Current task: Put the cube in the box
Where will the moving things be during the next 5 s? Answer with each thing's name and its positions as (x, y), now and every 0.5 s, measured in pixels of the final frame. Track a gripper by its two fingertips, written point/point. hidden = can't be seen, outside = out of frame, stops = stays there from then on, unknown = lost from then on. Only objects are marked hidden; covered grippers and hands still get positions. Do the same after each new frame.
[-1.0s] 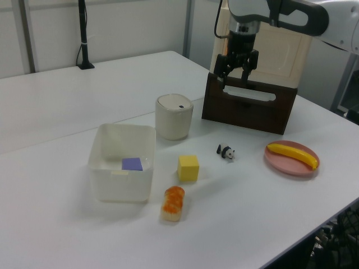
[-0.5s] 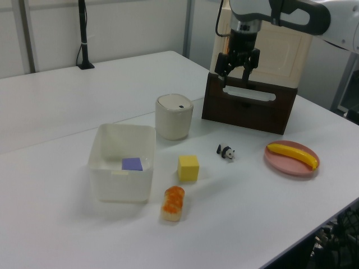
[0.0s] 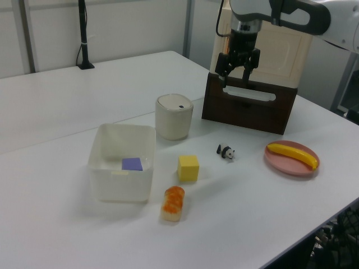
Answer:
yellow cube: (188, 168) (188, 168) (188, 168) (188, 168) (188, 168) (188, 168) (188, 168) (188, 168) (188, 168) (191, 149) (182, 117)
gripper: (245, 81)/(224, 86) (245, 82)/(224, 86) (245, 82)/(224, 87) (243, 83)/(223, 88) (239, 88)/(221, 94) (229, 112)/(214, 121) (207, 132)/(201, 145) (192, 147)/(192, 162) (189, 157)/(191, 172) (191, 149)/(191, 159) (185, 108)/(184, 116)

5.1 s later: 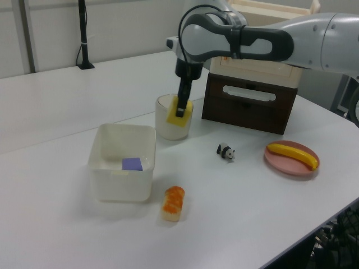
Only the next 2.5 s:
yellow cube: (179, 112) (144, 133) (122, 153) (120, 159) stops
gripper: (181, 106)/(180, 115) (146, 125)/(143, 136) (136, 130)/(130, 147) (168, 113)/(154, 126) (212, 94)/(190, 101) (228, 92)/(205, 97)

